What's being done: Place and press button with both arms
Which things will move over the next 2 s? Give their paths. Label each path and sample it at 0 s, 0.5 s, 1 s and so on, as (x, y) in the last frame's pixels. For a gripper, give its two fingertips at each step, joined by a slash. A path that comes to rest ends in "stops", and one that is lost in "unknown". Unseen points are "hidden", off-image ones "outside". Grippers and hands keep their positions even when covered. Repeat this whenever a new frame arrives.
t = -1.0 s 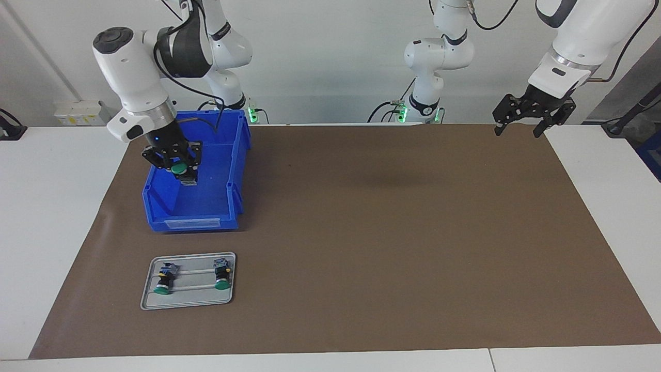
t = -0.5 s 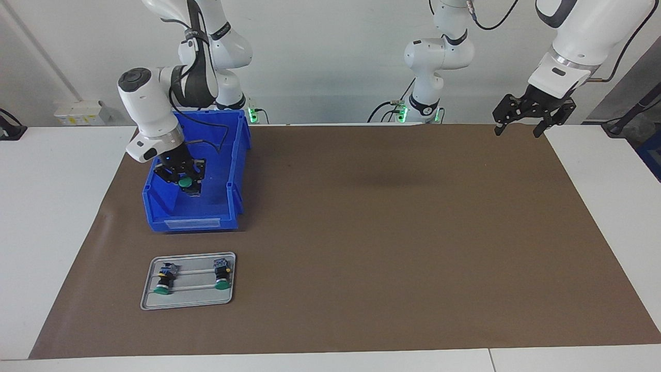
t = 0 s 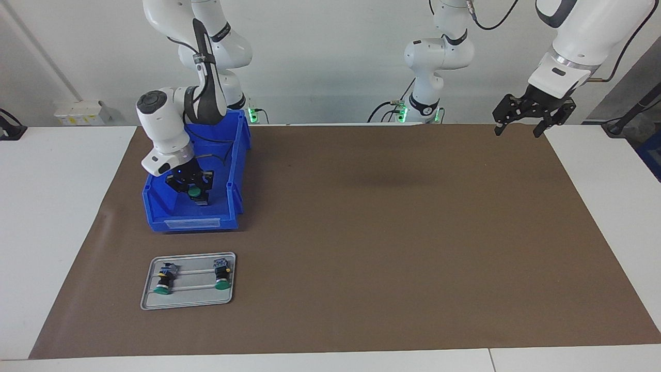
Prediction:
robot's right gripper: (194, 198)/(206, 197) (180, 196)/(209, 194) (155, 163)/(188, 163) (118, 122)/(157, 124) (121, 125)/(159, 128)

